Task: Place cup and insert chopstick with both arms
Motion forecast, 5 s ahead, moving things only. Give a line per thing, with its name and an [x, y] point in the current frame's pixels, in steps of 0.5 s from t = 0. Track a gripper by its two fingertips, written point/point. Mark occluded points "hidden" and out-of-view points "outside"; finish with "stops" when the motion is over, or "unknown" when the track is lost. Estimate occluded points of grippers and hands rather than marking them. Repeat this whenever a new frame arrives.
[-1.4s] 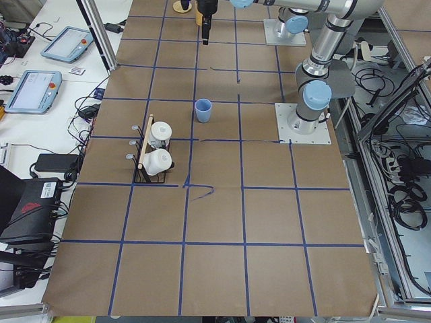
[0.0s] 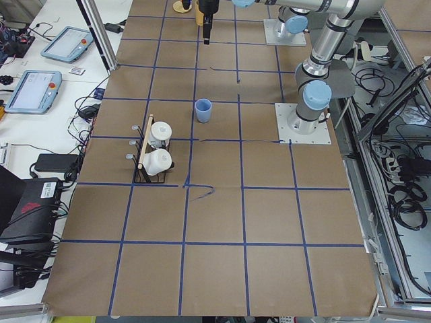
light blue cup: [203, 110] [203, 110] [203, 110] [203, 110] [203, 110] [203, 110] [202, 110] [199, 107] [192, 91] [186, 76] [181, 62]
right gripper: [207, 44]/[207, 38] [207, 44]/[207, 38] [207, 50]/[207, 44] [209, 69]/[209, 63] [207, 85]/[207, 79] [205, 102]/[205, 95] [202, 108]/[202, 103] [198, 103]/[198, 101] [192, 87]/[192, 84] [187, 72]/[187, 70] [182, 58]/[182, 55]

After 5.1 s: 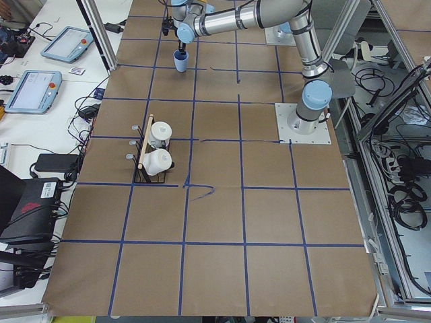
pink chopstick: hidden hidden hidden hidden hidden [181, 38] [183, 46] [185, 48] stops
left gripper: outside outside outside outside outside [181, 22]/[181, 20] [181, 30]/[181, 27] [179, 31]/[180, 26] [178, 32]/[178, 26] outside outside
right gripper: [182, 57]/[182, 54] [186, 48]/[185, 45] [192, 43]/[190, 38] [201, 44]/[200, 39] [211, 46]/[210, 40] [217, 46]/[216, 41] stops

